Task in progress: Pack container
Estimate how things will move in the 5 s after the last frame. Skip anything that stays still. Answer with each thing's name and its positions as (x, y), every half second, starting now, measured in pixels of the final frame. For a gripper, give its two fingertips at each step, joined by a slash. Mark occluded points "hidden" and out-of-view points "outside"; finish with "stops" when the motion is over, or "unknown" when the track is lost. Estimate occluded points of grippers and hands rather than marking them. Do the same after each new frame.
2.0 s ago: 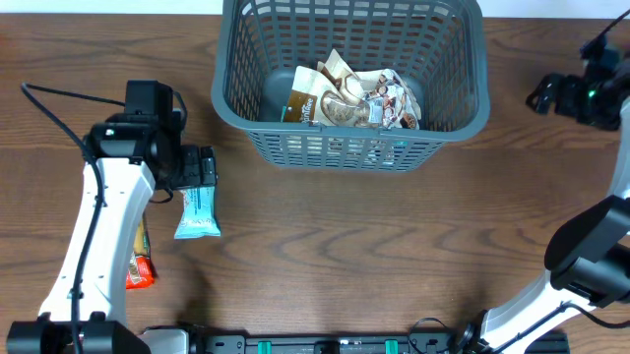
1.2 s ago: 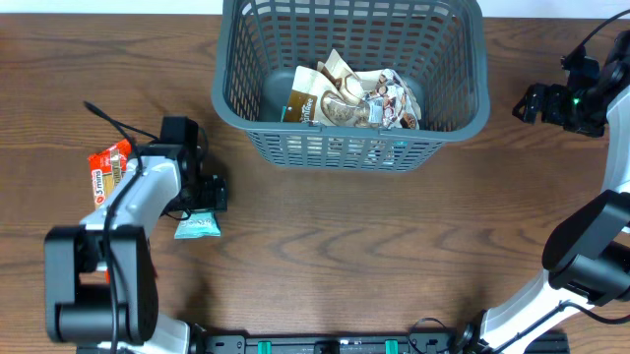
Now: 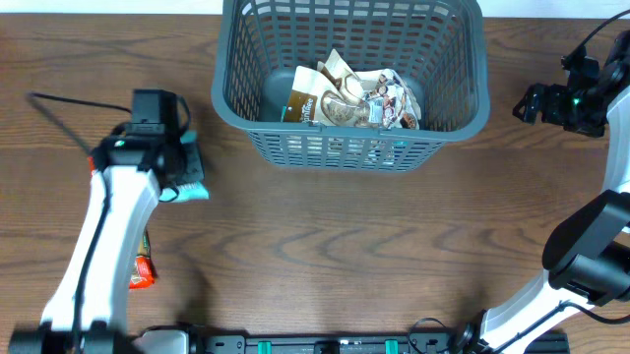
light teal packet: (183, 168) (191, 101) (272, 54) (322, 37) (315, 61) (312, 62) stops
robot's left gripper: (174, 166)/(183, 164) (158, 71)/(169, 71) (279, 7)/(287, 12) (314, 31)/(316, 39) (309, 50)/(312, 72) (287, 32)/(306, 82) (131, 6)/(199, 48) (4, 125)/(80, 116) (84, 228)/(135, 206) (99, 235)/(146, 213) (86, 226)/(134, 207)

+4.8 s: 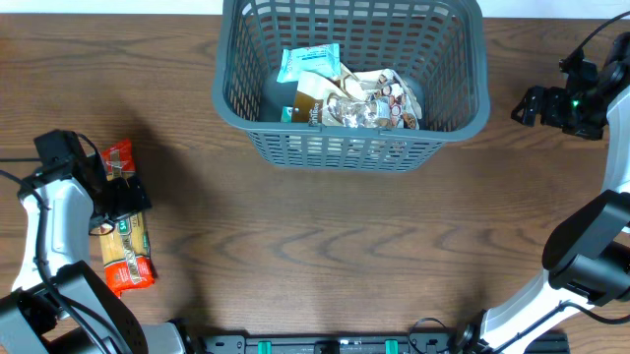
orange spaghetti pack: (121, 217) (121, 217) (122, 217) (124, 215) (124, 212) (127, 150) (134, 57) (244, 50) (283, 31) (287, 14) (356, 23)
robot's left gripper: (93, 223)/(140, 203) (88, 224)/(136, 209) (91, 220)/(139, 207) (106, 229)/(146, 217) (120, 223)/(131, 219) (115, 188)/(124, 184) (127, 34)/(140, 34) (254, 27)/(262, 35) (267, 29)/(273, 38) (286, 2)/(292, 12) (345, 19)/(347, 28)

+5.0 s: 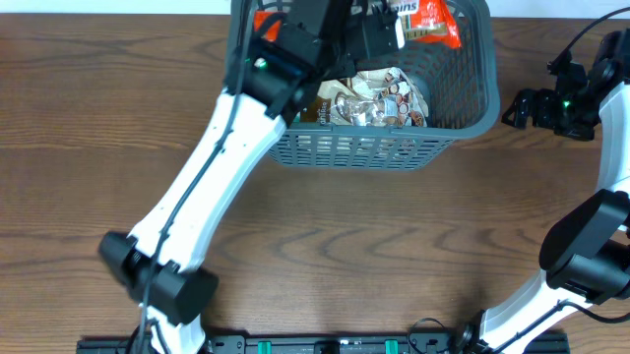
orange spaghetti pack: (356, 23) (345, 59) (339, 79) (339, 85) stops
robot's left gripper: (345, 19)/(347, 28) (335, 54)/(336, 62) (326, 17)/(337, 69) outside outside (63, 57)/(145, 64) (137, 179)/(199, 185) (140, 203)/(201, 209) stops
robot's right gripper: (506, 119)/(551, 128) (505, 121)/(551, 130) (506, 119)/(551, 128) (538, 64)/(590, 70) (568, 8)/outside (531, 73)/(607, 66) (486, 205)/(552, 204) (459, 236)/(517, 233) (458, 236)/(516, 233) (453, 235)/(512, 220) (435, 212)/(495, 192)

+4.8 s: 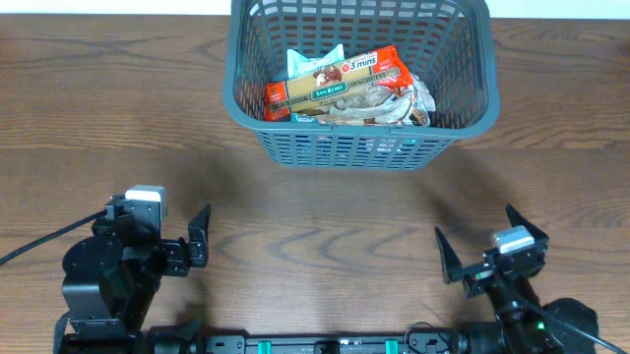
robot's right gripper: (440, 229)/(499, 209) (441, 199)/(501, 187) (443, 199)/(499, 193) (442, 201)/(497, 195) (451, 198)/(506, 198) (463, 194)/(518, 202) stops

